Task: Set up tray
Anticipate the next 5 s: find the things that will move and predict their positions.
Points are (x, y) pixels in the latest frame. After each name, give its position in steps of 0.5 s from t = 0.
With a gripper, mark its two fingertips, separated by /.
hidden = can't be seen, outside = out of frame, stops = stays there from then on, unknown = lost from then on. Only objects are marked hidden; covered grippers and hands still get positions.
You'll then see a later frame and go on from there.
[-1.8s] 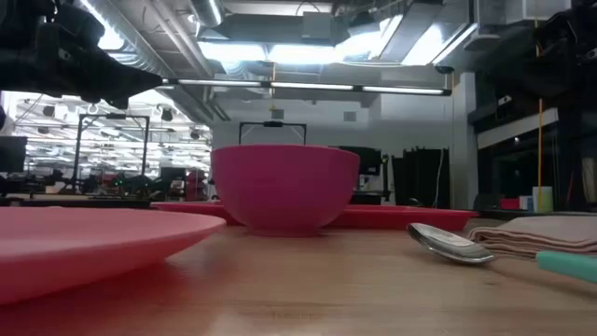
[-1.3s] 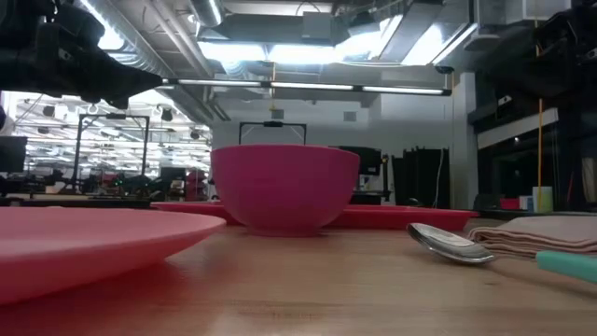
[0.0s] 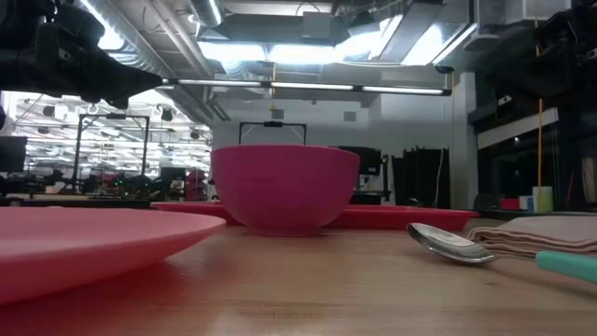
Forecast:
robot's left gripper: (160, 82)/(160, 82) (160, 82)/(160, 82) (160, 82)/(160, 82) (160, 82)/(160, 82) (160, 82)/(160, 82) (163, 83)/(163, 83) (164, 82)/(164, 82) (166, 78)/(166, 78) (176, 77)/(176, 77) (193, 77)/(193, 77) (204, 45)/(204, 45)
robot's right gripper: (491, 72)/(488, 74) (491, 72)/(488, 74) (491, 72)/(488, 74) (491, 72)/(488, 74) (486, 74)/(483, 76) (483, 76)/(481, 78) (480, 85)/(479, 85) (454, 74)/(454, 74) (431, 63)/(430, 64) (468, 43)/(467, 44) outside

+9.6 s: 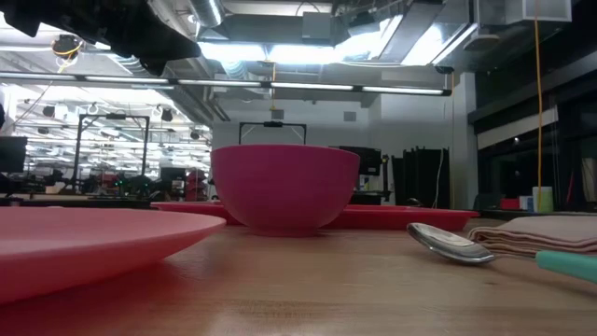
light pink mug: hidden hidden hidden hidden (575, 70) (520, 77) (471, 90) (452, 94) (434, 93) (409, 91) (384, 88)
robot's left gripper: (200, 51)/(199, 51) (200, 51)/(199, 51) (200, 51)/(199, 51) (200, 51)/(199, 51) (200, 51)/(199, 51) (200, 51)/(200, 51) (237, 62)/(237, 62) (283, 67)/(283, 63) (323, 75)/(325, 64) (333, 75)/(332, 64) (330, 80)/(329, 69)
robot's right gripper: outside outside outside outside outside (503, 73)/(503, 74) (450, 86)/(449, 87) (444, 86)/(443, 87) (407, 82)/(406, 82) (389, 76)/(388, 77) (365, 75)/(364, 75)

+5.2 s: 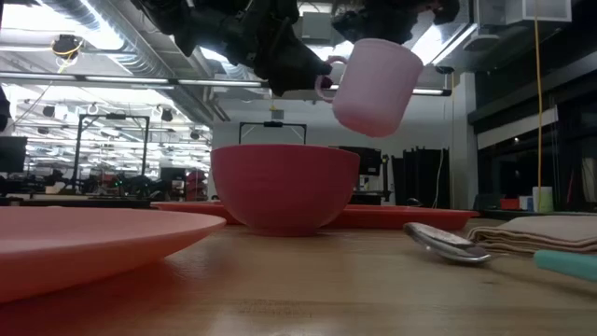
light pink mug: (374, 87) (370, 87) (369, 86) (368, 85) (353, 80) (316, 66) (284, 67) (273, 83) (266, 108) (238, 120) (225, 124)
robot's left gripper: (329, 83)/(328, 71) (330, 79)/(328, 72) (330, 75)/(329, 73) (330, 75)/(329, 73) (322, 71)/(321, 69) (286, 54)/(285, 53) (253, 59)/(252, 58) (244, 72)/(244, 71) (232, 101)/(232, 100) (231, 130)/(232, 130) (233, 133)/(233, 133)
robot's right gripper: (358, 73)/(357, 73) (354, 72)/(353, 72) (355, 72)/(354, 72) (358, 71)/(349, 73) (368, 57)/(356, 59) (386, 45)/(377, 48) (398, 81)/(397, 81) (395, 110)/(395, 110) (385, 109)/(385, 109) (379, 101)/(379, 101) (377, 101)/(377, 101)

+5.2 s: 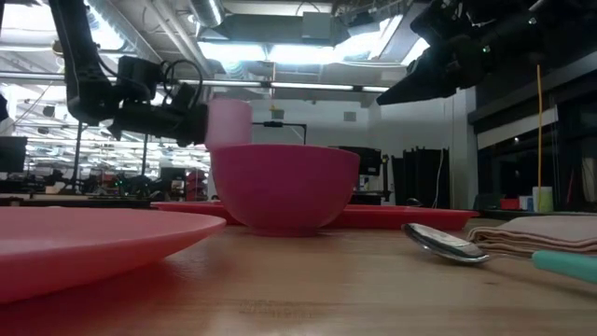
light pink mug: (228, 127) (232, 138) (245, 159) hidden hidden hidden hidden hidden hidden hidden hidden
coral pink plate: (86, 245) (86, 245) (86, 245) (86, 245) (82, 244) (76, 243) stops
robot's left gripper: (230, 136)/(230, 136) (225, 139)/(225, 139) (235, 163)/(235, 163) (236, 166)/(237, 166) (227, 175)/(227, 175) (228, 175)/(229, 175) (228, 172)/(229, 172) (227, 176)/(227, 176) (226, 175)/(228, 176) (226, 175)/(231, 176) (226, 177)/(235, 180)

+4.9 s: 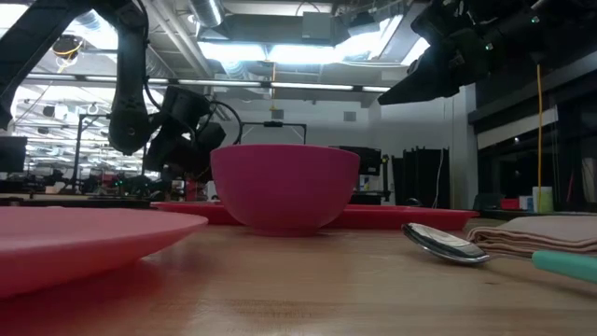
robot's left gripper: (226, 177)/(234, 179) (227, 179)/(235, 182) (225, 182)/(234, 186) (226, 169)/(234, 174) (242, 151)/(247, 154) (259, 147)/(260, 148) (256, 103)/(256, 103) (191, 81)/(191, 81) (104, 57)/(104, 56) (41, 90)/(41, 89) (50, 103)/(52, 94)

